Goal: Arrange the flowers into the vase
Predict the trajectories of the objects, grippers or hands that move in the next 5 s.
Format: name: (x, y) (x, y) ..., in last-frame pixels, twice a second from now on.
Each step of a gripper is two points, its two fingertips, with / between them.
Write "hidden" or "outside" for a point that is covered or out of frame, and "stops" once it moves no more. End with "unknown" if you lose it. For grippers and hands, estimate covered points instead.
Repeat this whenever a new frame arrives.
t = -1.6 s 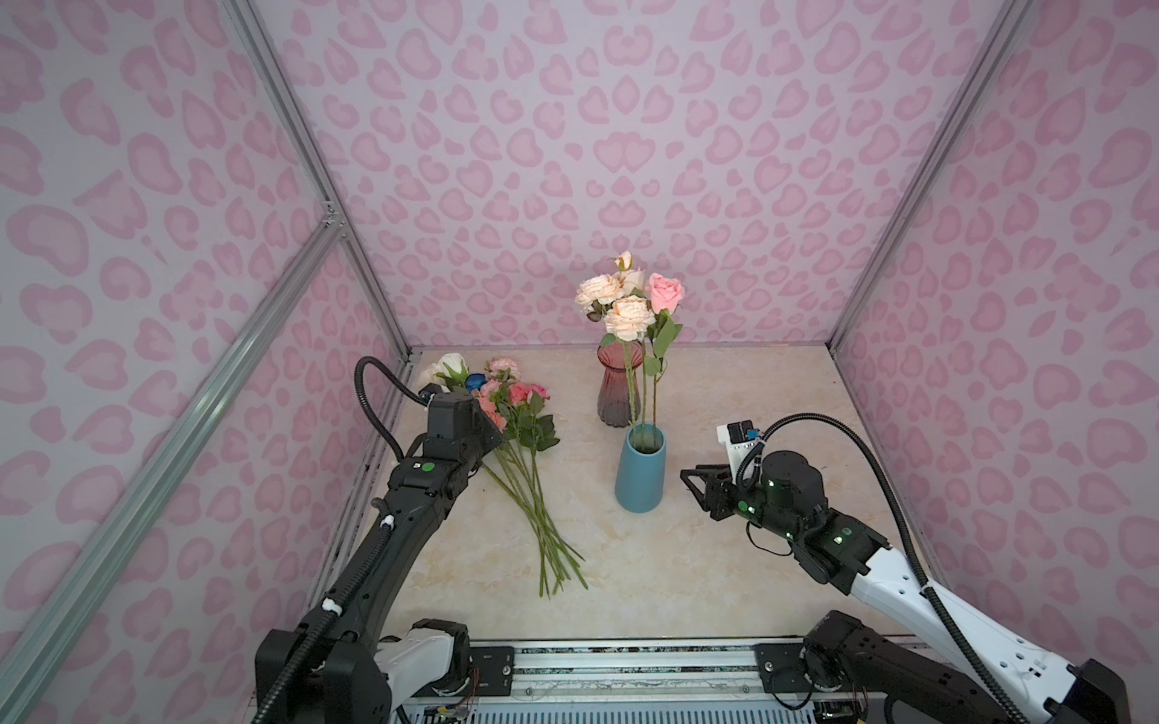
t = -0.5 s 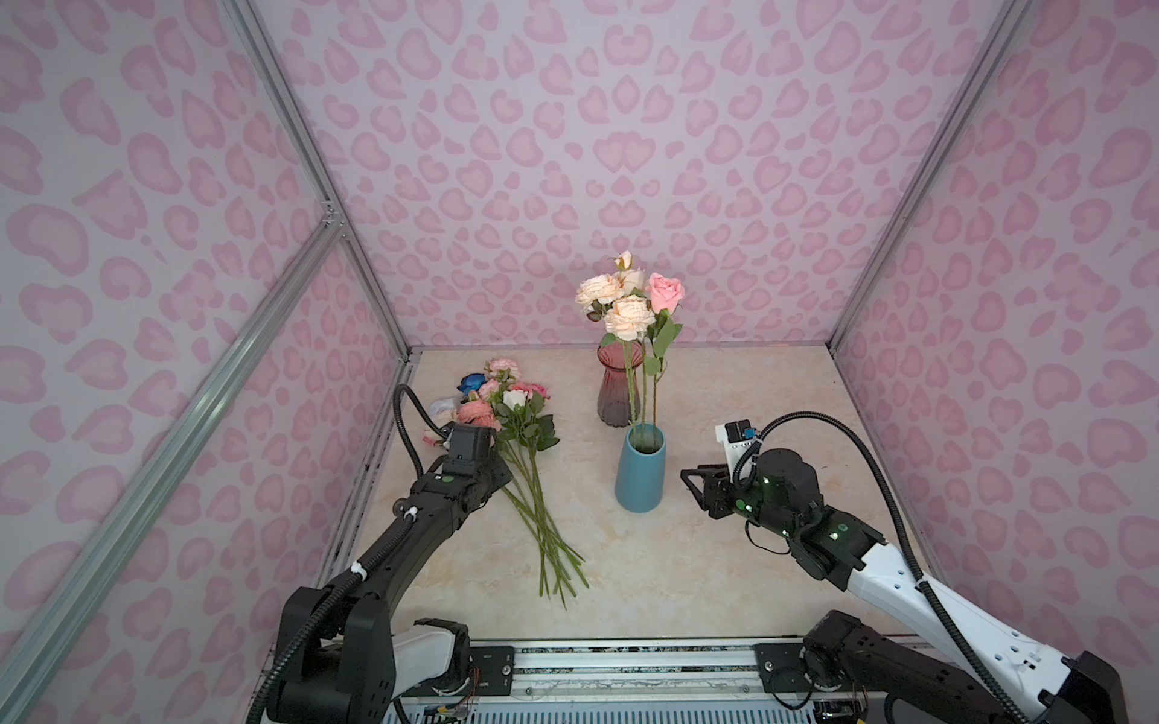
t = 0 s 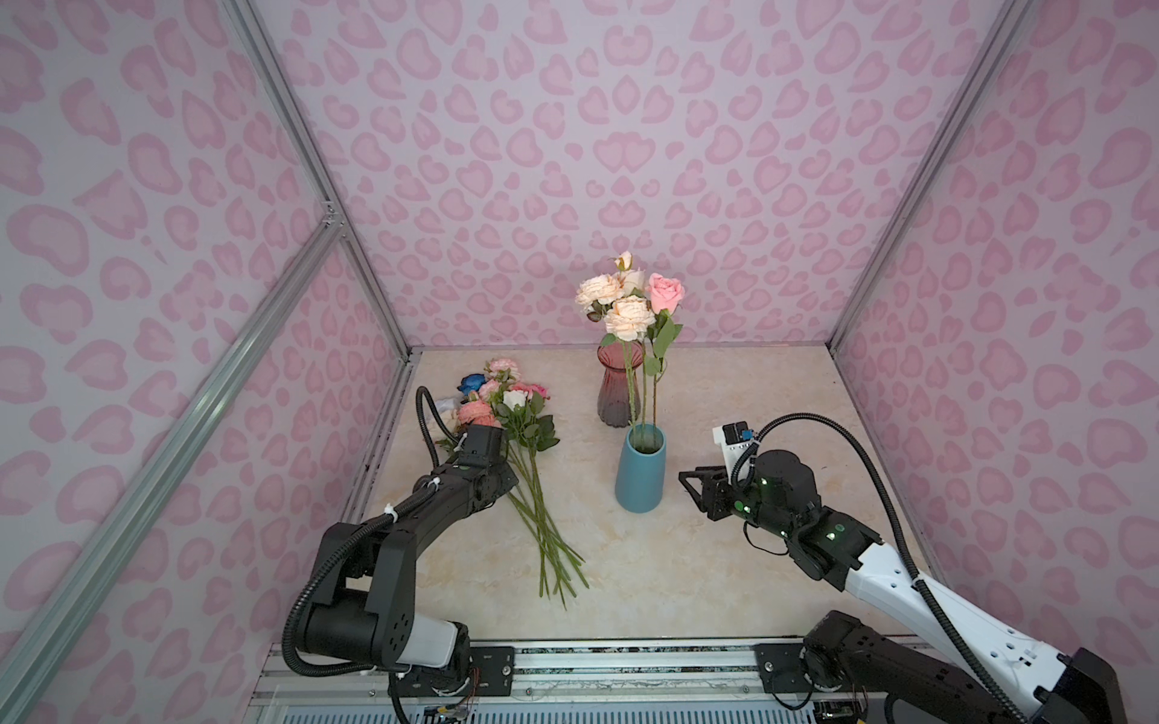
cream rose with pink centre: (496, 478) (482, 442) (467, 405) (453, 369) (537, 285) (645, 268) (675, 314) (679, 362) (694, 371) stops
robot's left gripper: (492, 485)/(500, 480) (497, 483)/(500, 481) (491, 459)/(492, 458) (474, 386)/(476, 385) (548, 290)/(550, 290) (658, 292)/(660, 293) (684, 335)/(686, 336) (680, 385)/(685, 389) (657, 379)/(673, 390) (572, 392)/(593, 397) (515, 465)/(526, 462)
robot's right gripper: (679, 476)/(695, 471) (680, 477)/(696, 472) (680, 476)/(696, 472) (698, 468)/(722, 464) (713, 467)/(738, 468) (717, 463)/(741, 464) (717, 463)/(740, 465) (716, 462)/(739, 464) (715, 460)/(737, 462) (709, 456)/(730, 458) (702, 479)/(714, 480)

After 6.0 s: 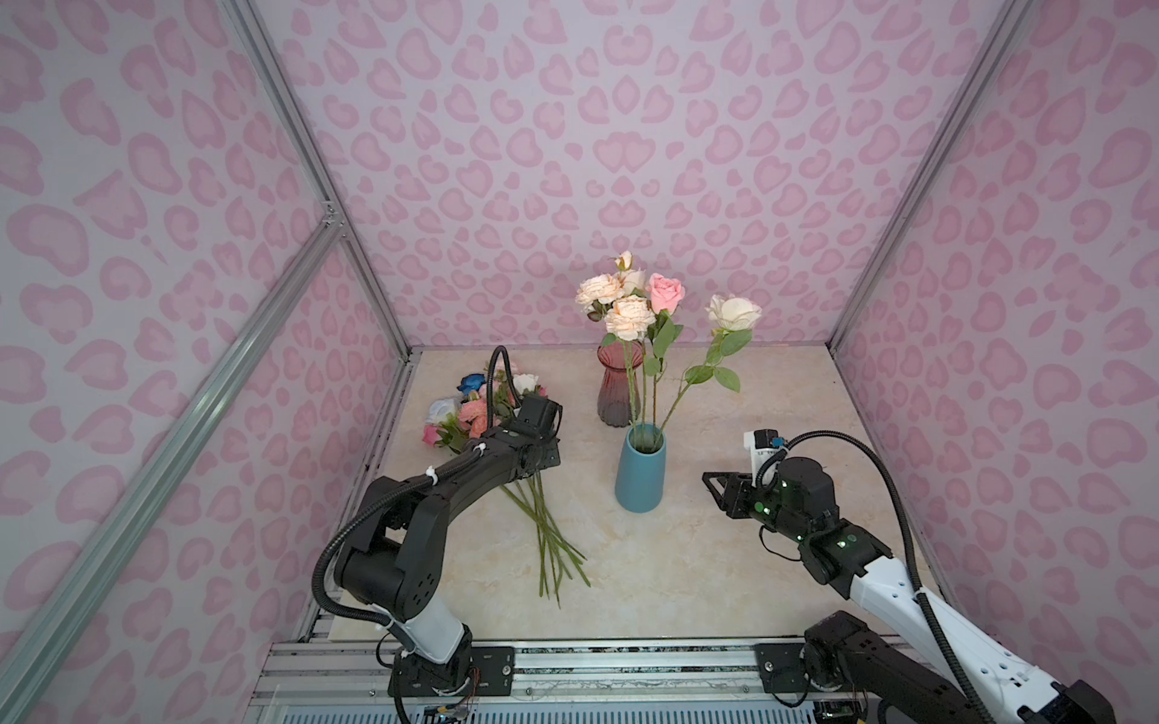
white rose: (538, 474) (524, 416) (505, 356) (561, 290) (623, 293) (653, 320) (676, 353) (693, 379) stops
robot's left gripper: (538, 454)/(539, 454) (525, 413)/(527, 413) (510, 375)/(511, 375) (585, 299)/(587, 300) (641, 296)/(642, 296) (658, 344)/(660, 345) (659, 372)/(682, 386) (626, 386)/(660, 406) (550, 411)/(584, 415) (477, 476)/(495, 464) (483, 486)/(494, 476)
robot's right gripper: (703, 476)/(717, 477) (693, 470)/(710, 469) (679, 489)/(696, 487) (689, 481)/(707, 479) (696, 479)/(714, 477) (695, 480)/(714, 479) (694, 477)/(713, 477) (693, 477)/(713, 477) (691, 479)/(710, 477) stops

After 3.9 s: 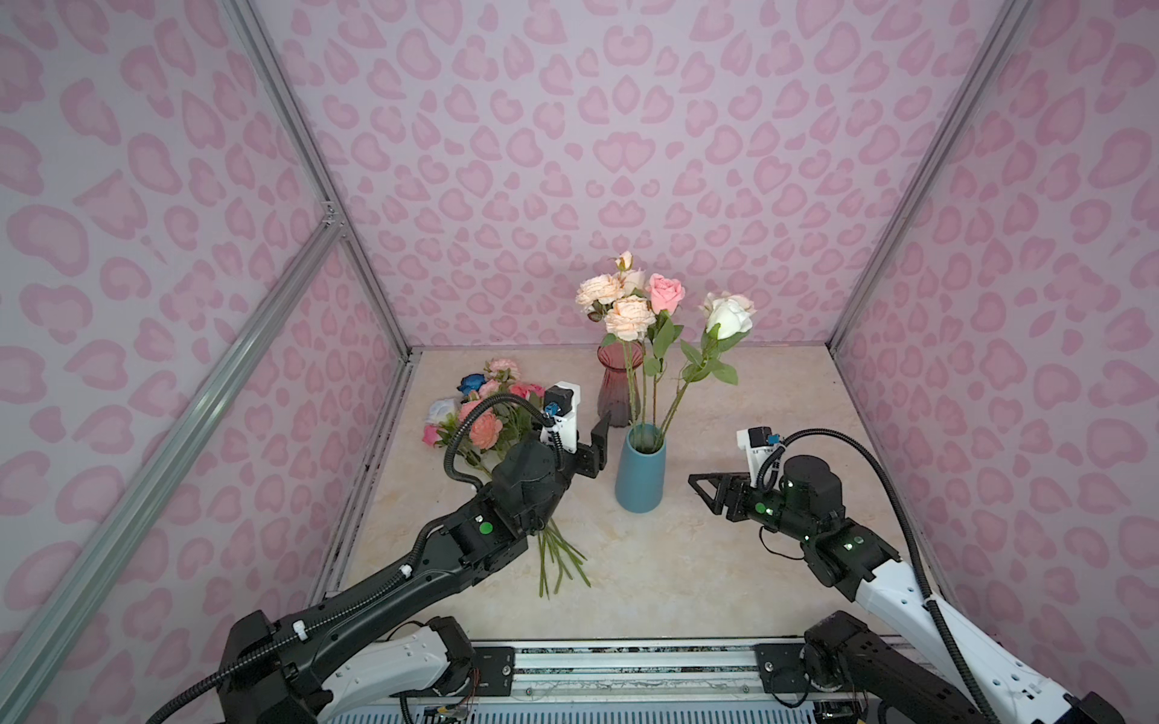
light blue rose: (500, 476) (500, 475) (500, 475) (499, 464) (496, 415) (492, 365) (504, 317) (580, 274) (628, 275) (641, 315) (663, 369)
robot's left gripper: (572, 402)/(608, 412) (482, 469)/(500, 459) (481, 488)/(495, 476) (489, 475)/(489, 474) (483, 458)/(483, 458) (471, 411)/(472, 410) (517, 337)/(518, 337) (592, 299)/(594, 299) (631, 305)/(632, 305) (640, 341)/(650, 345) (643, 374)/(662, 384)

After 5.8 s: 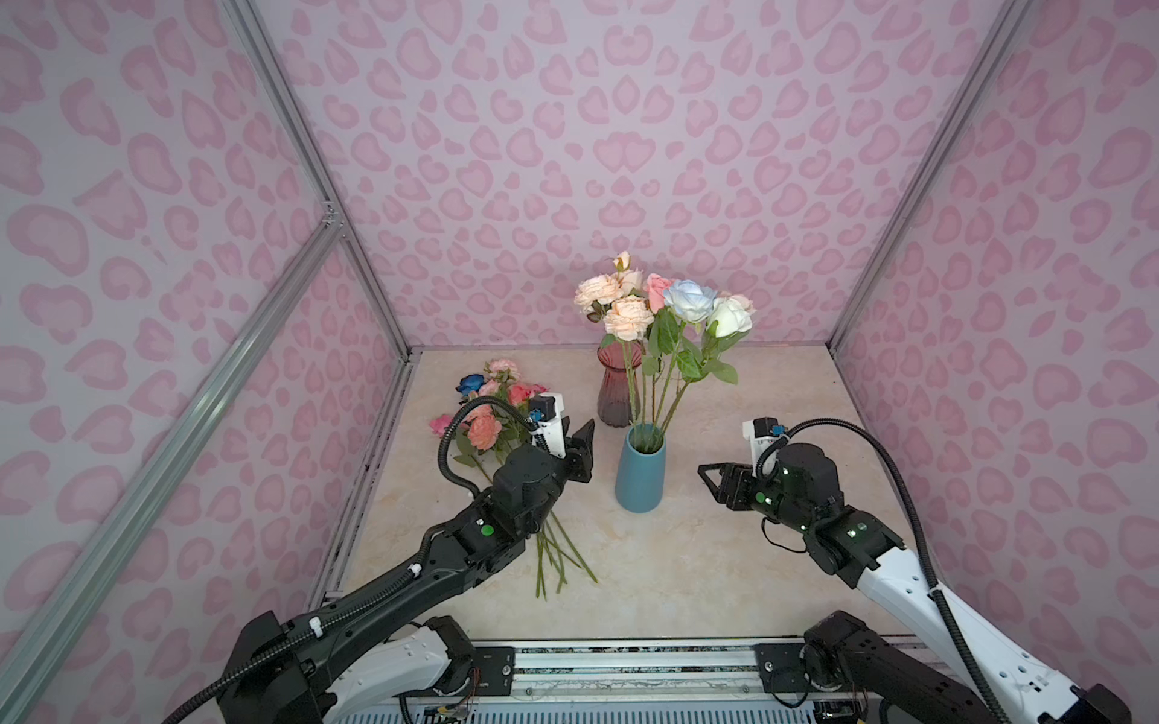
white rose: (692, 375) (692, 375) (692, 375) (692, 375) (692, 375) (692, 375) (692, 375) (695, 372) (704, 369) stops
light blue rose: (672, 369) (672, 369) (672, 369) (672, 369) (672, 369) (672, 369) (672, 369) (676, 369) (687, 369) (697, 369) (697, 369)
teal vase: (641, 469) (641, 469) (641, 469) (641, 469) (641, 469) (641, 469) (641, 469) (646, 470) (662, 473) (679, 476) (679, 476)
robot's left gripper: (570, 418)/(592, 421) (555, 450)/(574, 448) (561, 445)/(579, 444) (582, 464)/(598, 463) (591, 468)/(606, 468) (594, 470)/(610, 470) (599, 473)/(613, 473) (605, 477)/(620, 478) (621, 483)/(635, 485) (634, 494)/(648, 496) (604, 489)/(626, 492)
robot's right gripper: (699, 469)/(719, 470) (704, 465)/(726, 470) (705, 464)/(726, 470) (694, 457)/(716, 462) (693, 454)/(715, 459) (695, 454)/(717, 458) (697, 453)/(720, 457) (698, 452)/(721, 456) (698, 448)/(722, 452) (701, 446)/(728, 450) (696, 441)/(722, 443)

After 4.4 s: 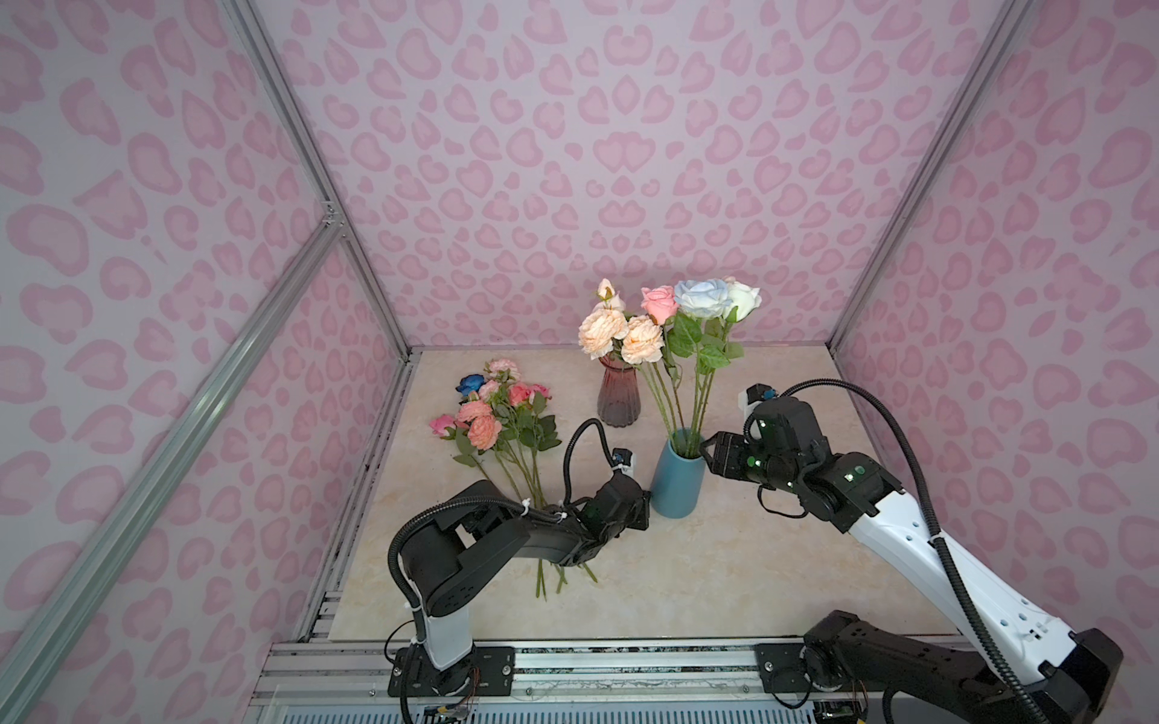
cream rose with pink centre: (710, 364) (710, 364) (707, 364) (695, 364) (696, 362) (698, 351) (703, 329) (715, 305) (721, 299) stops
white rose: (713, 366) (713, 366) (709, 366) (697, 367) (695, 365) (694, 354) (700, 333) (711, 309) (718, 303) stops
light blue rose: (697, 369) (697, 369) (695, 369) (690, 369) (689, 370) (685, 361) (690, 340) (704, 315) (712, 307) stops
teal vase: (679, 476) (679, 476) (679, 476) (679, 475) (679, 474) (680, 462) (690, 435) (707, 404) (710, 398) stops
robot's left gripper: (635, 493)/(650, 495) (611, 489)/(632, 492) (581, 491)/(603, 494) (564, 491)/(586, 493) (562, 491)/(584, 493) (559, 492)/(582, 494) (554, 484)/(578, 487) (535, 482)/(559, 485) (536, 480)/(561, 484) stops
robot's right gripper: (701, 447)/(727, 452) (697, 439)/(722, 442) (693, 439)/(711, 440) (694, 447)/(705, 448) (703, 447)/(709, 447) (702, 436)/(707, 436) (717, 408)/(722, 408) (731, 375)/(735, 375) (733, 374)/(737, 373) (729, 369)/(737, 368) (731, 366)/(744, 366)

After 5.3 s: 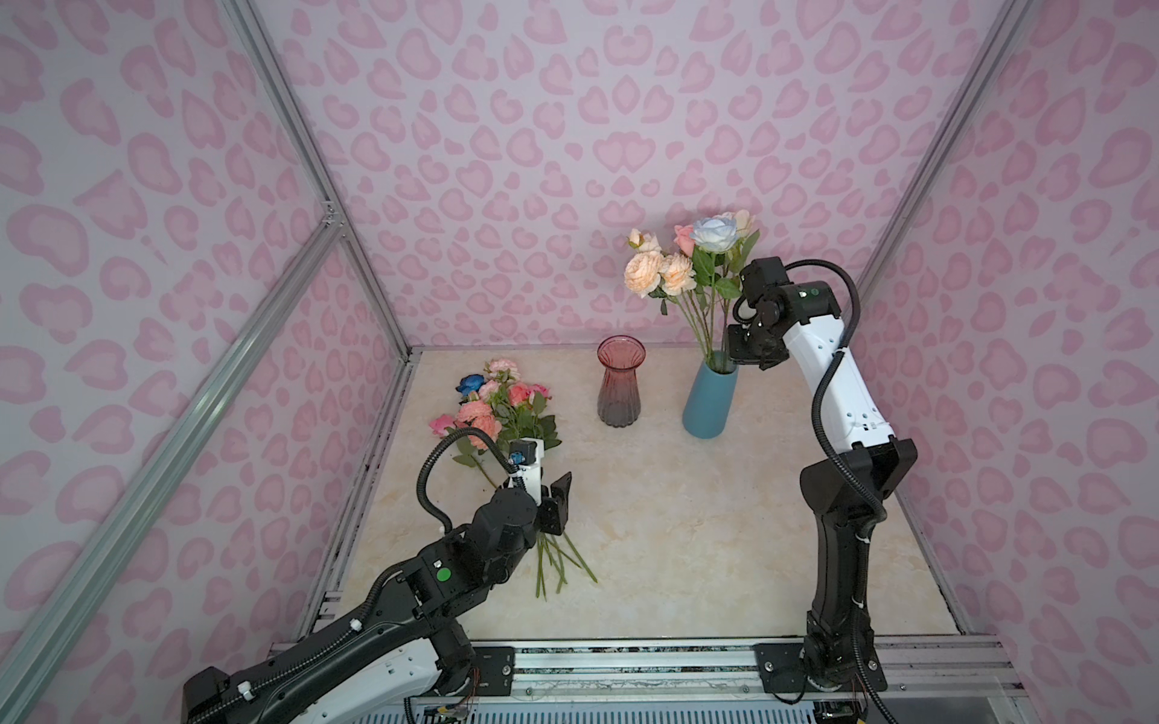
red glass vase: (619, 382) (619, 382) (619, 382) (619, 382) (619, 382) (619, 382) (623, 386) (621, 390) (614, 394) (608, 407) (611, 431)
robot's left gripper: (544, 470)/(570, 475) (536, 415)/(566, 414) (571, 348)/(602, 342) (589, 345)/(614, 341) (594, 360)/(615, 357) (601, 361)/(616, 359) (606, 363)/(614, 362) (606, 372)/(611, 372) (600, 380)/(604, 380) (596, 390)/(600, 390) (599, 417)/(602, 417)
robot's right gripper: (736, 358)/(751, 358) (746, 365)/(767, 365) (733, 428)/(759, 432) (732, 445)/(755, 449) (734, 451)/(759, 455) (741, 456)/(765, 460) (750, 458)/(775, 464) (753, 461)/(778, 467) (753, 462)/(778, 468) (749, 455)/(773, 461) (731, 446)/(754, 449)

